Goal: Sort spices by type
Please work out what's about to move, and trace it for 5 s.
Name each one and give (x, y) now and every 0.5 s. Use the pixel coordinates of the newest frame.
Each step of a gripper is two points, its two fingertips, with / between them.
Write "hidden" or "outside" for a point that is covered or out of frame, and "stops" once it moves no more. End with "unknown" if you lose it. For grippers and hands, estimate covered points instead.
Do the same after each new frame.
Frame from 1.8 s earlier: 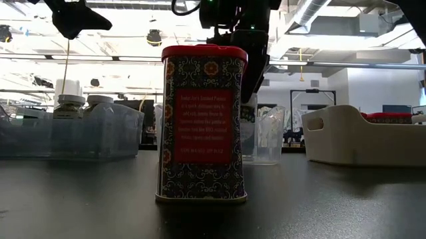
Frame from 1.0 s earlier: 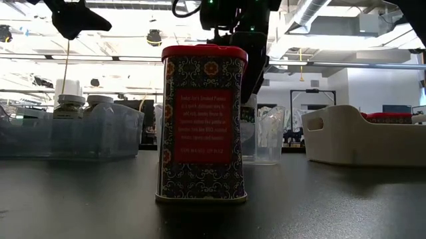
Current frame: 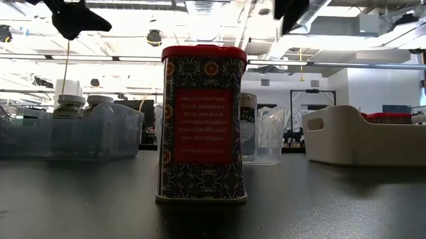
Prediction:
robot's left gripper: (110, 25)/outside (110, 28)/outside (121, 38)/(114, 0) (109, 25)/outside outside outside outside outside outside outside outside
robot's right gripper: (279, 26)/(286, 42) (378, 39)/(393, 50) (401, 65)/(419, 84) (367, 56)/(373, 86) (350, 59)/(361, 87) (343, 53)/(357, 85) stops

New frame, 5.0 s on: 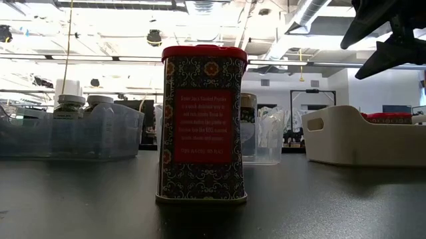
white-lidded Everything seasoning jar: hidden hidden hidden hidden hidden hidden (0, 56) (30, 50) (49, 65) (43, 90) (37, 108)
robot's left gripper: outside outside outside outside outside outside outside (35, 34)/(8, 16) (56, 68)/(33, 60) (52, 84)/(28, 78) (49, 101)/(24, 98)

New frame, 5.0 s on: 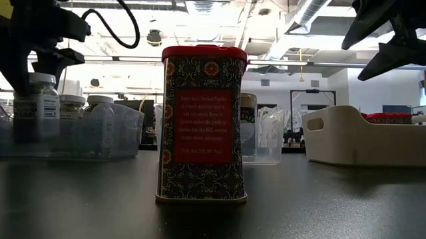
white-lidded Everything seasoning jar: (37, 108) (42, 109) (48, 110) (45, 113) (41, 117) (37, 119) (47, 119) (42, 119) (39, 119) (37, 119) (35, 120)
robot's left gripper: (49, 101)/(24, 98) (50, 103)/(24, 100) (57, 104)/(33, 101) (56, 110)/(33, 107) (53, 113)/(29, 110) (48, 112)/(22, 107) (60, 111)/(38, 110) (52, 112)/(27, 109) (52, 112)/(27, 109) (49, 112)/(24, 108) (52, 111)/(23, 105)

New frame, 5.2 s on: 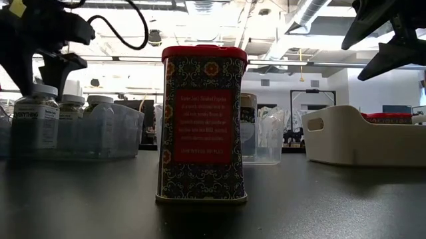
red-lidded smoked paprika tin: (202, 125) (202, 125) (202, 125) (202, 125) (202, 125) (202, 125) (202, 125) (202, 125) (201, 125) (196, 124) (220, 125)
robot's left gripper: (55, 103)/(27, 97) (60, 85)/(33, 76) (84, 49)/(60, 33) (102, 32)/(81, 13) (113, 61)/(90, 44) (90, 45)/(67, 28) (86, 47)/(63, 32) stops
robot's right gripper: (344, 55)/(361, 87) (344, 55)/(361, 87) (340, 57)/(356, 87) (321, 51)/(339, 82) (325, 12)/(329, 53) (262, 0)/(295, 41) (198, 14)/(268, 48) (190, 12)/(284, 50) (148, 49)/(252, 90) (156, 77)/(262, 111) (178, 94)/(255, 115)

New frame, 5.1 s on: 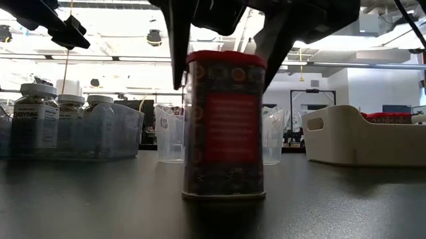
red-lidded smoked paprika tin: (224, 125) (274, 127) (277, 127) (277, 127) (277, 127) (277, 127) (275, 127) (279, 119) (279, 72) (281, 8) (369, 35)
robot's left gripper: (86, 46)/(63, 31) (86, 46)/(63, 31) (85, 48)/(64, 31) (86, 47)/(63, 31) (85, 48)/(63, 31) (85, 48)/(63, 32) (87, 50)/(66, 35) (89, 59)/(69, 45) stops
robot's right gripper: (184, 97)/(259, 117) (271, 74)/(318, 85) outside/(300, 8) (263, 0)/(295, 22) outside/(290, 29) (228, 56)/(288, 81) (231, 102)/(297, 117) (257, 115)/(302, 123) (306, 67)/(331, 77) (280, 5)/(285, 20) (387, 36)/(372, 44)

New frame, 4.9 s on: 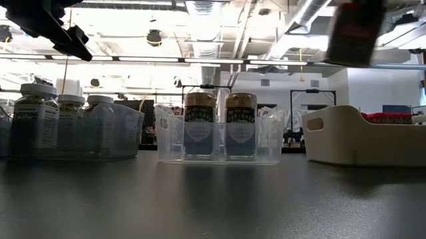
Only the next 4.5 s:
red-lidded smoked paprika tin: (357, 28) (416, 62) (401, 69) (404, 89) (408, 110) (410, 126) (409, 127) (408, 128) (408, 130) (408, 132)
robot's right gripper: (365, 34)/(355, 40) outside/(422, 70) outside/(405, 76) outside/(405, 100) outside/(415, 118) outside/(413, 130) outside/(410, 130) outside/(407, 130) outside/(408, 130) outside/(407, 130)

